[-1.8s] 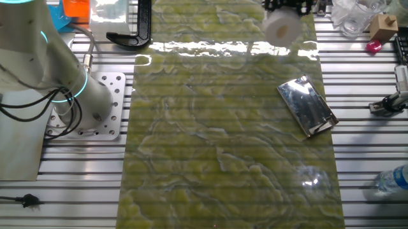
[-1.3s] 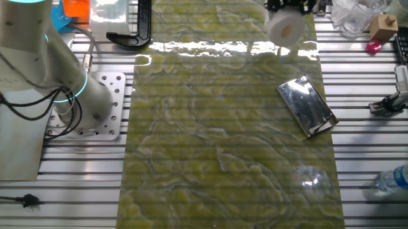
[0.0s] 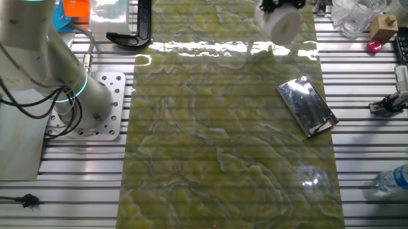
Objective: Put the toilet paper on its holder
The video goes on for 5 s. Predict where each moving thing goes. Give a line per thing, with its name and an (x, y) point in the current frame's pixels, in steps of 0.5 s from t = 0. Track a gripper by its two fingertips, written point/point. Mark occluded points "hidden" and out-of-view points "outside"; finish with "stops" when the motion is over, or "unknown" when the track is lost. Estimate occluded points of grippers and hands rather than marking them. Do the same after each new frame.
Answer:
white toilet paper roll: (278, 22) (277, 25) (276, 28) (275, 34) (272, 41) (278, 42) (285, 38) (287, 43) (289, 46) stops
gripper: (264, 23)/(285, 19) (258, 27)/(279, 21) (269, 30)/(289, 23) (254, 38)/(275, 30) (269, 38)/(290, 30) (273, 43)/(293, 35) (277, 37)/(298, 29) (276, 48)/(297, 41) (278, 48)/(299, 41) (279, 49)/(300, 41) (278, 52)/(299, 44)

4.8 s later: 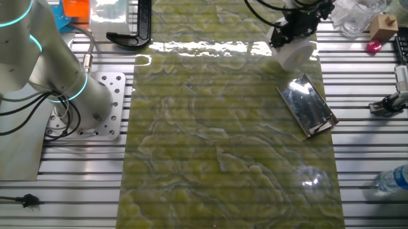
white toilet paper roll: (291, 46) (290, 47) (291, 49) (291, 52) (292, 52) (294, 53) (295, 54) (295, 57) (295, 59) stops
gripper: (279, 51)/(300, 43) (279, 52)/(299, 44) (280, 53)/(301, 45) (280, 56)/(301, 48) (283, 57)/(303, 49) (284, 57)/(305, 49) (283, 60)/(304, 52) (285, 61)/(305, 53) stops

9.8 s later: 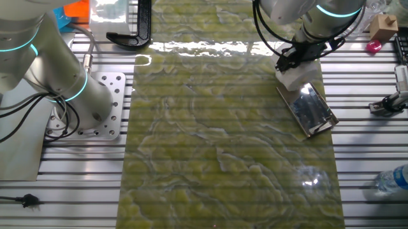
white toilet paper roll: (296, 67) (297, 69) (298, 72) (300, 75) (303, 78) (304, 79) (304, 81) stops
gripper: (283, 72)/(304, 64) (286, 74)/(306, 65) (286, 79)/(306, 70) (289, 83)/(309, 73) (292, 85)/(312, 75) (292, 87)/(312, 77) (293, 88)/(313, 78) stops

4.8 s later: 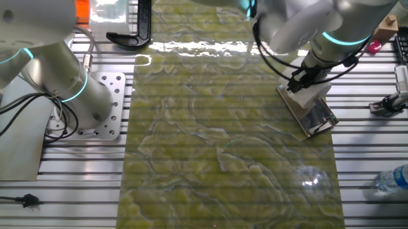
white toilet paper roll: (307, 83) (307, 83) (307, 83) (307, 83) (307, 83) (306, 83) (307, 84) (310, 86) (311, 89) (312, 95) (312, 97)
gripper: (295, 90)/(315, 79) (296, 90)/(315, 78) (295, 90)/(314, 78) (295, 89)/(315, 79) (294, 89)/(314, 79) (294, 89)/(315, 79) (294, 90)/(315, 79) (298, 94)/(318, 82) (302, 98)/(322, 86) (301, 103)/(321, 91) (302, 104)/(322, 92)

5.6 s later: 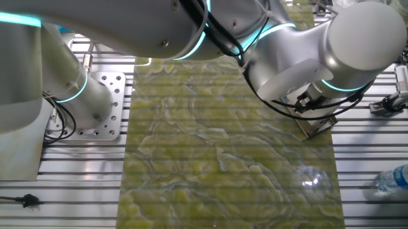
gripper: (304, 107)/(324, 94) (303, 107)/(324, 94) (304, 107)/(323, 95) (300, 109)/(328, 91) (299, 108)/(330, 90) (298, 107)/(330, 89) (300, 103)/(333, 87) (299, 96)/(334, 84) (298, 88)/(335, 81) (294, 81)/(332, 80) (289, 74)/(327, 80)

